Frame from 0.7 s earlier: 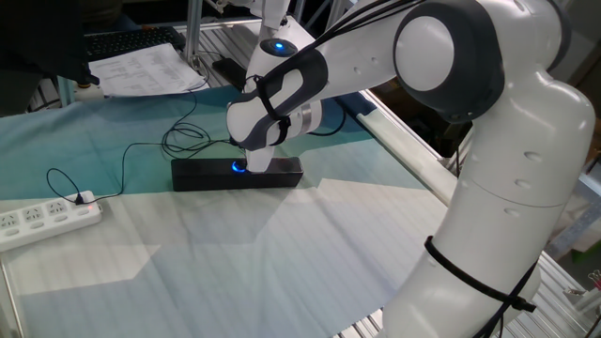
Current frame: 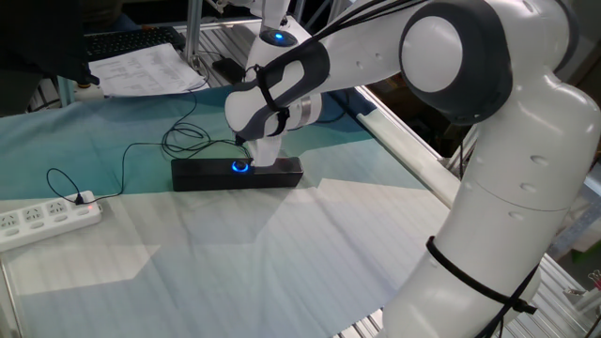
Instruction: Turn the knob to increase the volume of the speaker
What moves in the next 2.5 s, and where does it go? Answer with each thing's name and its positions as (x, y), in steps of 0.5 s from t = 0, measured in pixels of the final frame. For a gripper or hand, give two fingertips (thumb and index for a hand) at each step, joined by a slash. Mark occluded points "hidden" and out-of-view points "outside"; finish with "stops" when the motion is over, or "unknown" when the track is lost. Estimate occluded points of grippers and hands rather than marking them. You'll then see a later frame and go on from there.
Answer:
robot gripper: (238, 146)/(250, 169) (234, 145)/(253, 167) (231, 145)/(256, 166) (228, 146)/(260, 163) (227, 146)/(264, 160) (227, 146)/(268, 156)
human hand: outside outside outside outside (115, 27)/(127, 22) (141, 36)/(155, 33)

